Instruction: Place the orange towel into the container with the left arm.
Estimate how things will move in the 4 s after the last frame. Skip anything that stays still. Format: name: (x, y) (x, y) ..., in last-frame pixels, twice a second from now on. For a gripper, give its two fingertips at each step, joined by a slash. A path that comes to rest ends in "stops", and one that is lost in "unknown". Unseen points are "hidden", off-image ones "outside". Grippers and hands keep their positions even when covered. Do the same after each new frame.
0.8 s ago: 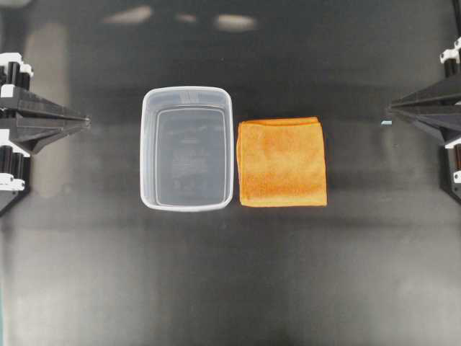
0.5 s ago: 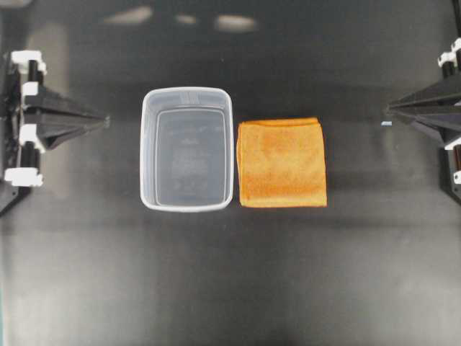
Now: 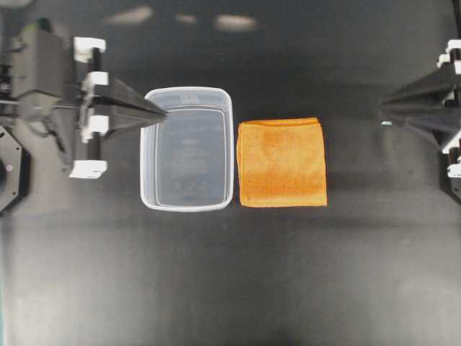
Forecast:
orange towel: (282, 162) (282, 162) (282, 162) (282, 162) (285, 164) (290, 163) (226, 140) (193, 133) (187, 142)
robot's left gripper: (163, 110)/(163, 116) (223, 82)/(228, 133) (278, 120)/(274, 170) (283, 135)/(280, 180) (285, 156)/(283, 182) (292, 160)/(291, 167) (224, 115)/(223, 123) (179, 123)/(179, 131) (176, 125)/(176, 139)
robot's right gripper: (386, 118)/(384, 95) (391, 129)/(387, 72) (395, 128)/(391, 71) (403, 130)/(397, 73) (405, 135)/(397, 78) (409, 134)/(400, 76) (409, 134)/(400, 77) (405, 137)/(397, 80) (403, 138)/(395, 82)

